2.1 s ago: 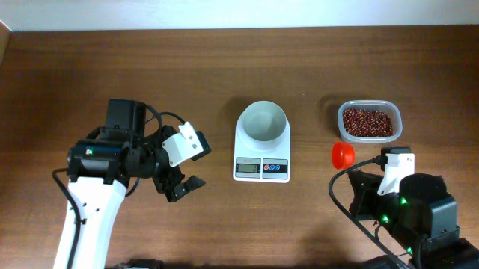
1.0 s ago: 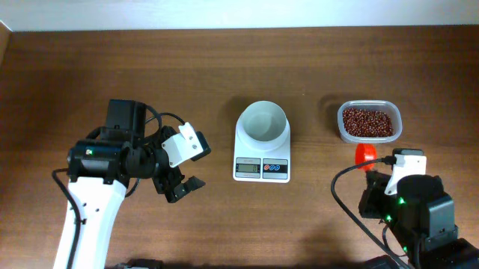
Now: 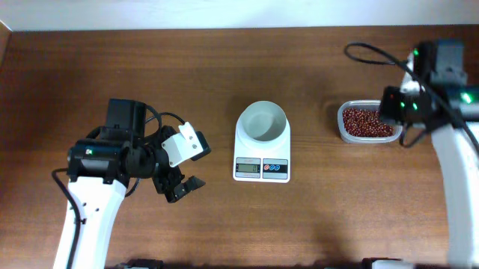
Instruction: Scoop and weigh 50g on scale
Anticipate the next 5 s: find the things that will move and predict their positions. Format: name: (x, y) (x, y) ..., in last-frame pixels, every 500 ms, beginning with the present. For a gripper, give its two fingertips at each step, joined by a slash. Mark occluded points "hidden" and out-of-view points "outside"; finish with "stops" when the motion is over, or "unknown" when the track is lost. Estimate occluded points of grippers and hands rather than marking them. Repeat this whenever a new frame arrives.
red measuring scoop: hidden (385, 120) (391, 122) (389, 123) (379, 124) (376, 125) (370, 129) (379, 122) (376, 118) (373, 114) (332, 110)
robot's right gripper: (391, 109)/(392, 109) (382, 112)/(382, 112) (391, 114)/(391, 114) (389, 116)/(389, 116) (375, 117)/(376, 117) (383, 122)/(384, 122) (370, 135)/(370, 135) (385, 128)/(385, 128) (393, 131)/(393, 131) (388, 123)/(388, 123) (342, 117)/(342, 117)

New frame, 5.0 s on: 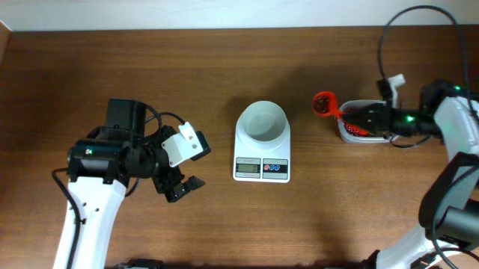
red measuring scoop: (332, 110) (300, 112) (283, 113) (279, 112) (280, 111) (280, 112) (278, 115) (279, 115) (280, 114) stops
robot's right gripper: (342, 117)/(342, 117) (312, 119)/(312, 119) (296, 119)/(296, 119) (292, 119)/(292, 119) (293, 118)/(293, 118) (292, 117)/(292, 117) (289, 120)/(290, 120) (291, 117)/(291, 117) (291, 119)/(292, 119) (290, 118)/(291, 118) (293, 115)/(293, 115)

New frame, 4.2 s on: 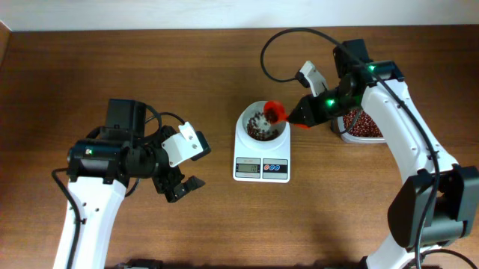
red measuring scoop: (280, 114) (280, 113) (281, 111) (281, 109) (281, 110) (281, 111) (279, 111) (274, 113) (281, 106) (323, 86) (356, 74)
robot's right gripper: (291, 119)/(291, 119) (290, 118)/(290, 117) (292, 114)/(292, 114) (291, 114)/(291, 114) (290, 115)/(290, 115) (289, 116)/(289, 116) (286, 117)/(286, 117) (285, 118)/(285, 117) (286, 115)/(287, 115) (354, 85)/(354, 85) (364, 93)/(364, 93)

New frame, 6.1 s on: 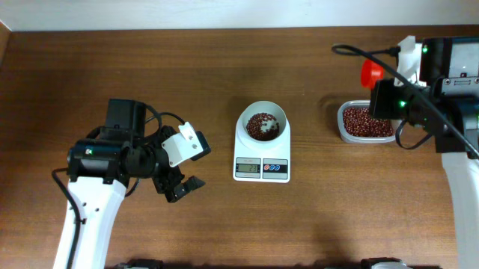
red measuring scoop: (374, 78) (388, 81) (388, 96) (381, 119) (387, 122) (385, 125) (389, 126) (384, 125) (375, 122) stops
robot's right gripper: (375, 93)/(375, 93) (385, 97)/(386, 97) (392, 111)/(392, 111) (375, 122)/(376, 122) (386, 119)/(386, 119) (382, 125)/(382, 125) (390, 124)/(390, 124) (379, 124)/(379, 124) (370, 123)/(370, 123) (365, 124)/(366, 124) (374, 130)/(375, 130)

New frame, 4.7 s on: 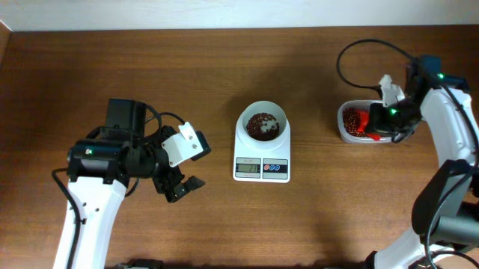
red measuring scoop: (367, 124) (373, 123) (376, 122) (379, 123) (357, 117) (336, 111) (298, 114) (279, 119) stops
robot's right gripper: (367, 131)/(368, 131) (377, 128)/(377, 128) (380, 129)/(380, 129) (386, 130)/(386, 130) (383, 120)/(383, 120) (345, 117)/(345, 117) (308, 120)/(308, 121) (291, 127)/(292, 127) (289, 123)/(290, 123) stops

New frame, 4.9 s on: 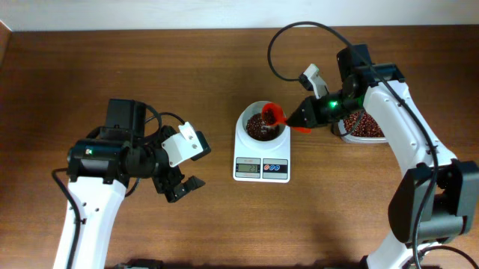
red measuring scoop: (280, 117) (283, 117) (281, 114) (277, 116) (279, 115) (279, 113) (279, 111) (279, 108) (280, 107) (280, 107) (279, 111)
robot's right gripper: (290, 122)/(290, 122) (291, 121)/(291, 121) (291, 119)/(291, 119) (286, 120)/(287, 120) (285, 122)/(285, 122) (287, 119)/(287, 119) (285, 116)/(286, 115) (285, 114)/(285, 114) (287, 112)/(287, 112) (287, 113)/(287, 113) (285, 117)/(285, 117)

